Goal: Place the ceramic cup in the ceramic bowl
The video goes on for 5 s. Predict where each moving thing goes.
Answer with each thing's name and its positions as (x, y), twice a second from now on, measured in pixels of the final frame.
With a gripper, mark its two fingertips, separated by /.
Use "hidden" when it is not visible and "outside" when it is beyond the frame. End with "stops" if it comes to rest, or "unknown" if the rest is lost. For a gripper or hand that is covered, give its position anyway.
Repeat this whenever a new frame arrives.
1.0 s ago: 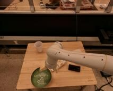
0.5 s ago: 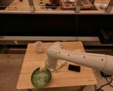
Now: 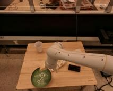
robot's right gripper: (55, 72)/(41, 71) (55, 72)/(41, 71) (55, 72)/(41, 71) (55, 68)/(41, 67) (55, 53)/(43, 52) (52, 49)/(40, 46) (50, 48)/(39, 44) (49, 46)/(39, 42) (47, 46)/(37, 43) (46, 46)/(39, 44) (46, 46)/(40, 45)

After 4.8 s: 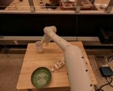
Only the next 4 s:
white cup: (39, 47) (37, 48) (36, 49) (37, 61) (38, 75) (38, 77) (39, 74) stops
robot's right gripper: (46, 46)/(40, 44) (44, 47)/(40, 47) (39, 48)/(38, 48) (43, 57)/(43, 57) (44, 74)/(43, 75) (42, 78)/(41, 78) (45, 73)/(44, 73) (48, 73)/(39, 75) (50, 71)/(37, 74)

